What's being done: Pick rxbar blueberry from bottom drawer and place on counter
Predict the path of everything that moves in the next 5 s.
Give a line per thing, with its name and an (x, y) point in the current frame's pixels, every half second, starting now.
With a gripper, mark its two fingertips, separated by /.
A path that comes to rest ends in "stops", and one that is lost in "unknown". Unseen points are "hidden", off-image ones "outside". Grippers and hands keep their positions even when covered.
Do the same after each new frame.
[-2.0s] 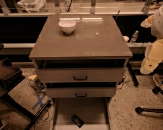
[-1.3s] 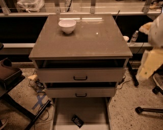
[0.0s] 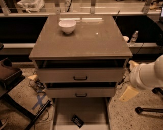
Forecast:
robot gripper: (121, 100)/(130, 62) (113, 103)/(124, 70) (102, 112)/(117, 86) (97, 113)/(112, 91) (93, 114)/(109, 93) (92, 119)/(106, 99) (89, 123)/(102, 104) (89, 125)/(102, 107) (85, 127)/(98, 110) (79, 127)/(91, 110) (77, 128)/(88, 111)

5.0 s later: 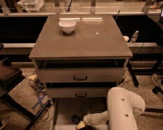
dark blue rxbar blueberry bar: (78, 121) (78, 121) (78, 121) (79, 120) (80, 119) (81, 118) (82, 117) (87, 110) (93, 104) (99, 101) (101, 99)
robot gripper: (77, 128)/(88, 111) (75, 128)/(86, 112) (74, 126)/(85, 113) (75, 123)/(83, 114) (78, 121)/(82, 115) (78, 120)/(83, 115) (79, 118)/(84, 114) (84, 111)/(88, 106) (90, 106)/(94, 99) (96, 103)/(100, 96) (97, 101)/(102, 94)

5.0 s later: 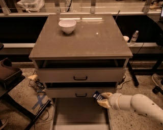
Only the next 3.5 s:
dark blue rxbar blueberry bar: (101, 99) (101, 94) (100, 81) (100, 62) (100, 45) (97, 34) (94, 30) (93, 33)
robot gripper: (97, 101)/(102, 94) (97, 97)/(101, 89) (97, 84)/(101, 75) (97, 65)/(102, 56) (96, 47)/(101, 39) (94, 36)/(99, 28) (91, 33)/(96, 26) (89, 35)/(94, 28)

